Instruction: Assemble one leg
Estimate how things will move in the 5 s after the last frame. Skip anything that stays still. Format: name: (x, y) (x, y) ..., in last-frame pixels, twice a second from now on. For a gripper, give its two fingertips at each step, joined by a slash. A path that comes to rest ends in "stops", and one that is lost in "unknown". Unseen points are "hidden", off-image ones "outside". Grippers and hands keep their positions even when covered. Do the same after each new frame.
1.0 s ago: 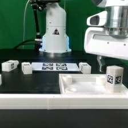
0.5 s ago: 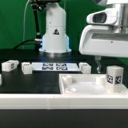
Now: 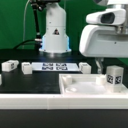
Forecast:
white table leg with tags: (114, 79) (114, 79) (114, 79) (114, 79) (114, 79) (114, 79) (114, 79) (114, 79) (114, 79) (113, 78) (112, 78)
gripper: (104, 74)/(126, 74) (109, 74)/(119, 74) (109, 74)/(120, 75) (110, 74)/(120, 76) (111, 73)/(119, 76) (107, 72)/(123, 77) (105, 73)/outside (105, 74)/outside (104, 75)/(127, 75) (110, 75)/(120, 75) (108, 75)/(120, 76)

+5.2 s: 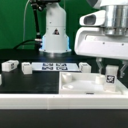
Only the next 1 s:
white table leg with tags: (111, 78) (106, 78) (107, 79)
white square tabletop: (90, 85) (85, 84) (87, 85)
gripper: (106, 75)/(118, 76) (101, 74)/(112, 76) (95, 72)/(118, 77)

